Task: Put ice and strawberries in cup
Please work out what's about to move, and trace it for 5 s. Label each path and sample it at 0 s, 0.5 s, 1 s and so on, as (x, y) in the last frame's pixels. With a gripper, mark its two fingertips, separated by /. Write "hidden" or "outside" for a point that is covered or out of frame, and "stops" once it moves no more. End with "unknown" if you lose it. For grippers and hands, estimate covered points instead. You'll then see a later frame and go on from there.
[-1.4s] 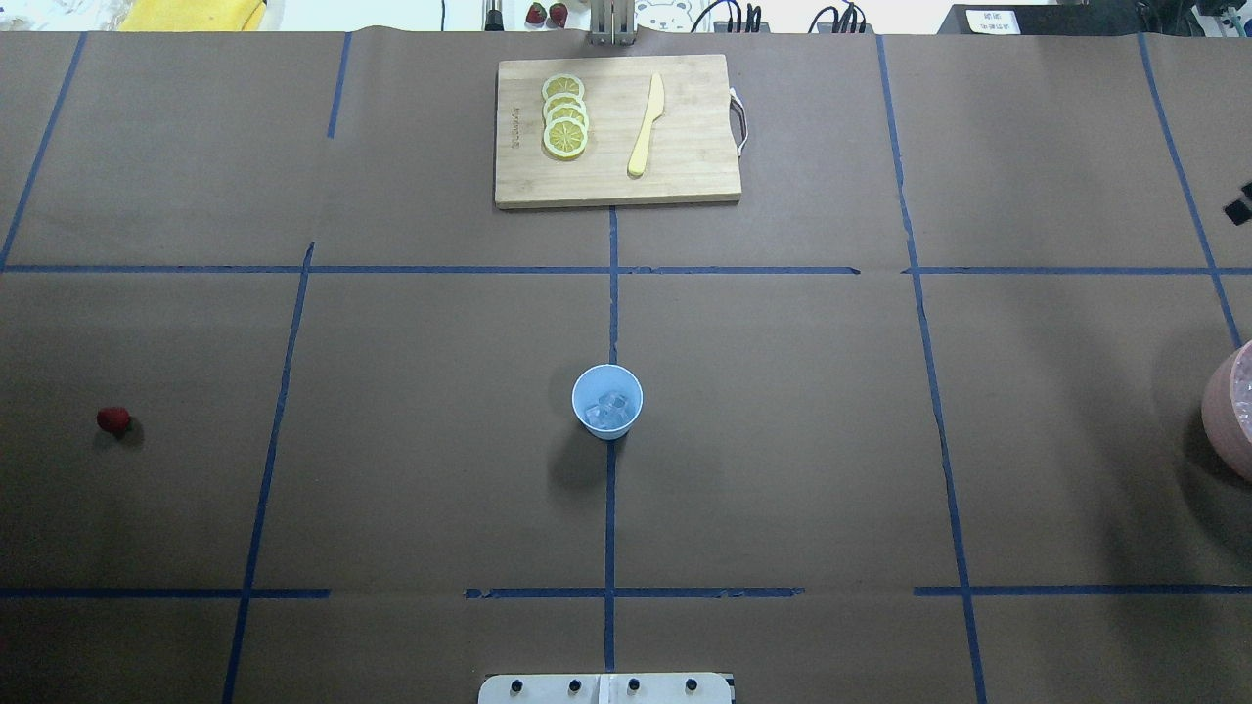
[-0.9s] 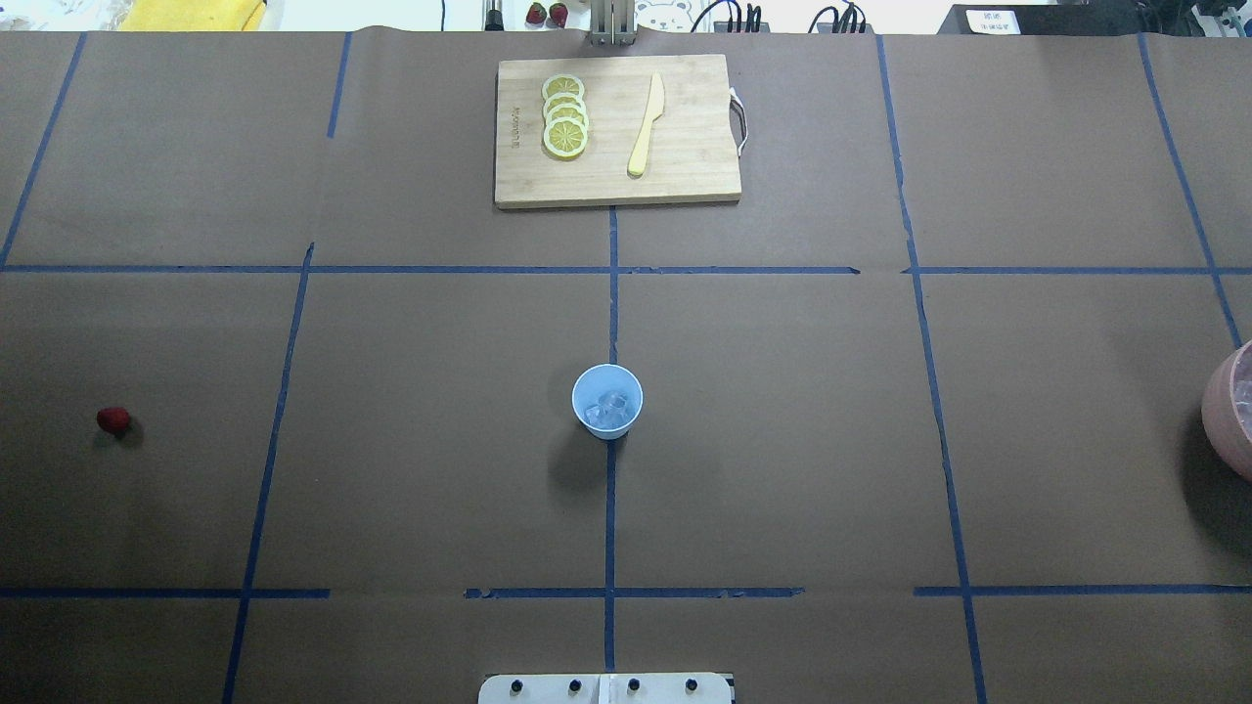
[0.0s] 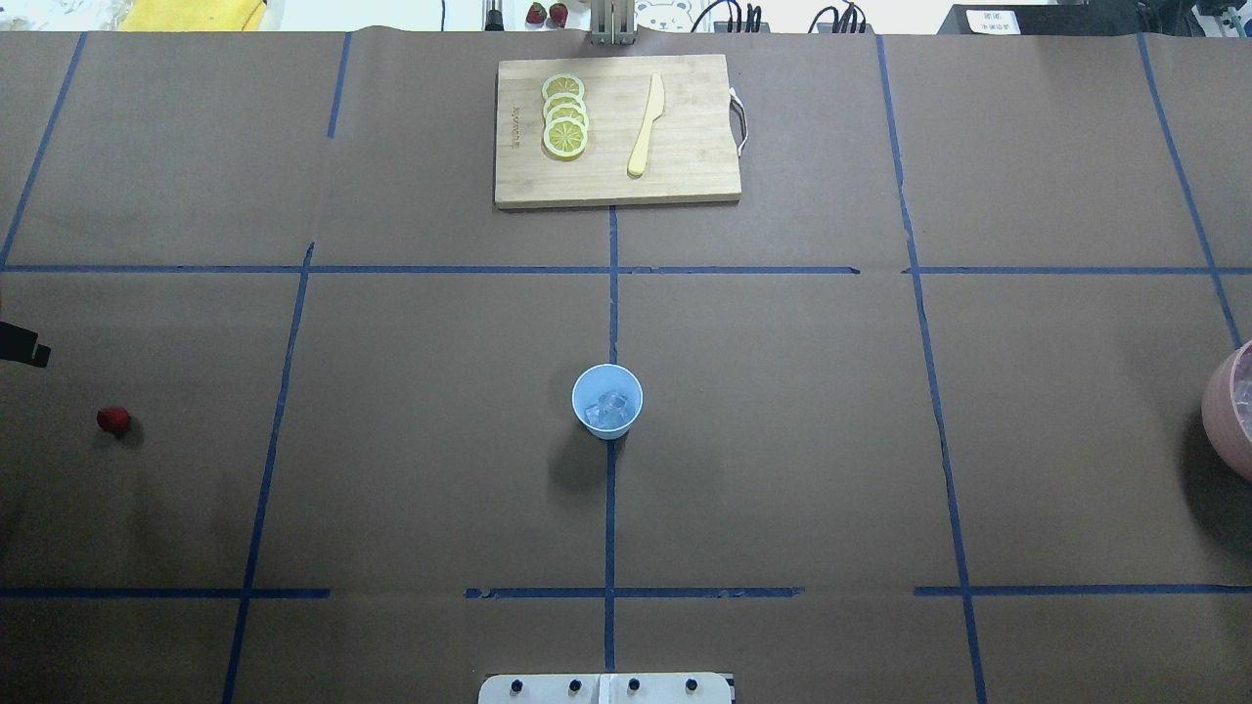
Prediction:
red strawberry: (113, 418) (113, 418) (113, 418) (113, 418) (113, 418) (113, 418) (151, 403) (214, 377) (277, 351) (393, 349) (509, 358)
robot's left gripper: outside/(37, 324) (31, 370)/(103, 374) (53, 388)/(122, 393) (69, 381)/(138, 387) (82, 380)/(144, 385) (105, 387)/(135, 389) (112, 383)/(135, 386) (135, 359)/(160, 361) (250, 298)/(277, 300) (398, 304)/(424, 309) (502, 306)/(529, 309)

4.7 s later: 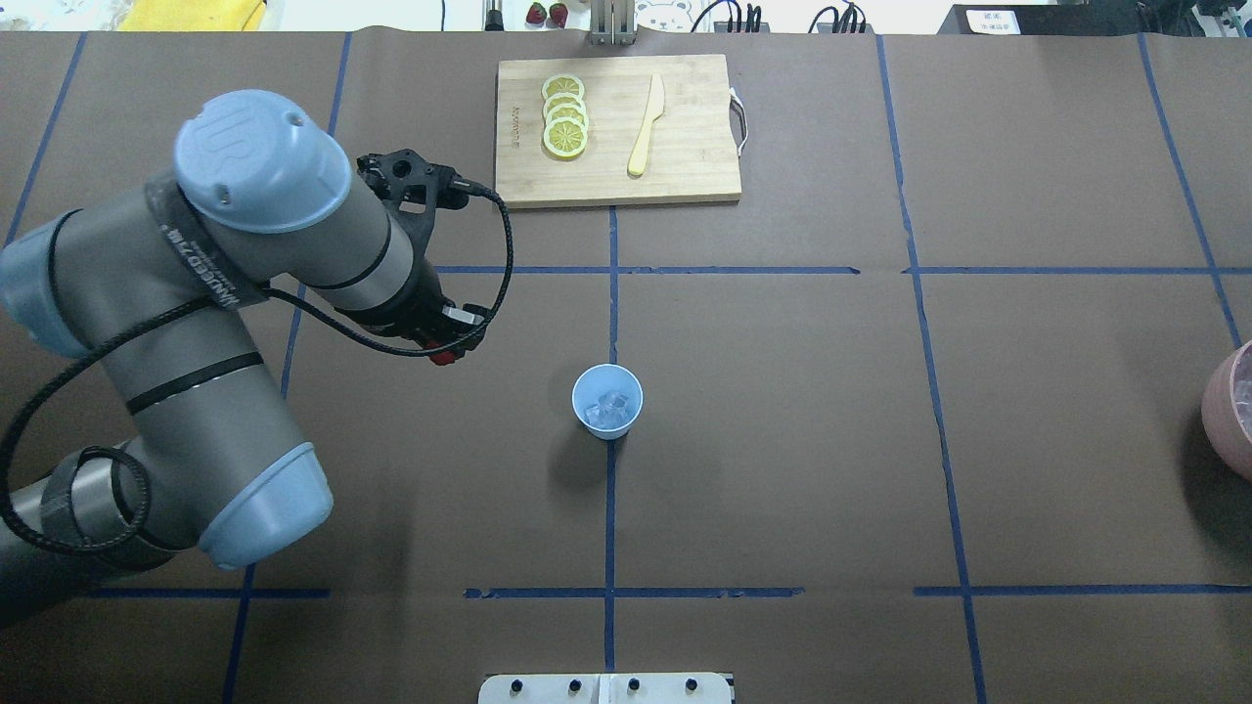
red strawberry: (446, 352) (554, 362) (596, 383) (597, 400) stops
robot's left gripper: (436, 300)/(464, 305) (546, 310)/(574, 312) (589, 337)/(616, 340) (571, 336)/(636, 342) (517, 320)/(599, 335) (291, 231)/(365, 264) outside/(69, 199) outside outside outside outside

